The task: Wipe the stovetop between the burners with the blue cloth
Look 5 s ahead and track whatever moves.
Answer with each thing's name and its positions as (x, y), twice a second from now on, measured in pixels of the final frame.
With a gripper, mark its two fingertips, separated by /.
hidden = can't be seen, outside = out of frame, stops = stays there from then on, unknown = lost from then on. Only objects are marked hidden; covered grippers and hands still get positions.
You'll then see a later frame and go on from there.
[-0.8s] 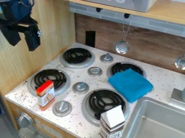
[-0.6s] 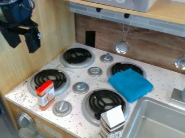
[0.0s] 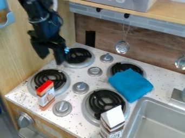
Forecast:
blue cloth: (131, 85) (131, 85) (131, 85) (131, 85) (125, 82) (119, 79) (109, 76) (95, 72) (88, 70) (94, 73) (105, 77)
black robot gripper: (44, 58)/(59, 65) (70, 70)/(84, 77) (96, 72)/(109, 80) (114, 76)/(127, 85) (111, 77)/(124, 87) (104, 79)/(118, 87) (95, 78)/(108, 85) (80, 73)/(93, 81) (72, 71)/(84, 78) (80, 75)/(93, 82) (93, 80)/(106, 87)

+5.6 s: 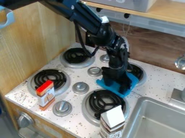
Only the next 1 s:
blue cloth: (118, 83) (109, 80) (100, 78)
black robot gripper: (108, 86)/(121, 93) (89, 81)/(103, 87) (70, 77)/(84, 81)

